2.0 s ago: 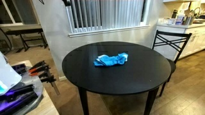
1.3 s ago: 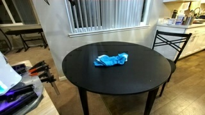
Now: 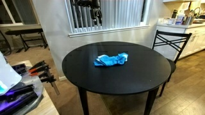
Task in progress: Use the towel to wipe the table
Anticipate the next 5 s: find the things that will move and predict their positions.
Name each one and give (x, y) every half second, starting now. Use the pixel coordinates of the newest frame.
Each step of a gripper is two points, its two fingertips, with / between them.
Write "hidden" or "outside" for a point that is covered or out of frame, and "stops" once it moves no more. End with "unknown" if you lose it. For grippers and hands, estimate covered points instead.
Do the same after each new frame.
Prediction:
blue towel: (111, 60) (111, 60) (111, 60) (111, 60) (111, 60) (111, 60) (114, 61) (117, 61) (122, 64) (120, 63) (113, 65)
gripper: (96, 25)/(101, 24) (97, 29)/(102, 27) (103, 45)/(110, 42) (106, 53)/(113, 50) (106, 53)/(112, 50) (107, 59)/(114, 57) (110, 61)/(114, 59) (113, 61)/(115, 60) (121, 66)/(123, 66) (119, 65)/(120, 65) (112, 67)/(114, 66)

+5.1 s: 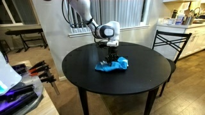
blue towel: (112, 65) (106, 66) (104, 67) (103, 67) (94, 67) (86, 66) (77, 63) (73, 60) (74, 57) (76, 55) (78, 54)
gripper: (111, 67)/(113, 67) (105, 69)/(106, 69) (103, 69)/(105, 69) (102, 69)/(104, 69) (93, 70)/(95, 70) (85, 68)/(86, 68) (76, 64)/(77, 65) (72, 61)/(73, 61) (73, 57)/(74, 58) (74, 56)/(75, 56) (78, 54)/(79, 55)

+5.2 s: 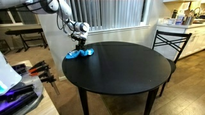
blue towel: (80, 53) (83, 52) (87, 52) (92, 51) (99, 50) (103, 51) (109, 52) (110, 53) (110, 54) (110, 55) (102, 52)
gripper: (78, 54)/(79, 54) (79, 54)/(79, 54) (85, 52)/(86, 52) (91, 52)/(92, 52) (99, 50)/(100, 50) (103, 52)/(104, 52) (110, 54)/(111, 53) (118, 55)/(119, 54) (118, 59)/(119, 58) (108, 56)/(109, 55) (100, 53)/(100, 52)

